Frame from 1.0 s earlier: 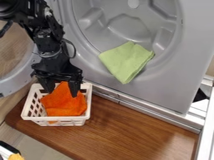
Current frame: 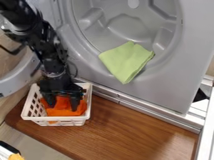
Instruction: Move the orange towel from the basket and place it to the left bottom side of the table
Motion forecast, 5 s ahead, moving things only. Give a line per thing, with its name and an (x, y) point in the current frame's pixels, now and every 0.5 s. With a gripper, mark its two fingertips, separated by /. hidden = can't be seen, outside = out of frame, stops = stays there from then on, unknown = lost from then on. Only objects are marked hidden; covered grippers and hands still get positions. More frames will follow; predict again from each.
orange towel: (64, 102) (63, 103) (63, 103) (62, 104) (60, 97) (63, 94) (78, 99) (101, 112) (112, 119) (120, 127) (120, 132)
black robot gripper: (52, 107)/(74, 111) (55, 109)/(71, 112) (58, 111)/(68, 113) (61, 113)/(65, 114) (59, 106)/(61, 107) (62, 102)/(64, 103) (75, 108)/(78, 108) (98, 122)/(100, 123) (109, 129)/(111, 130) (116, 136)/(118, 137) (113, 136)/(121, 142)

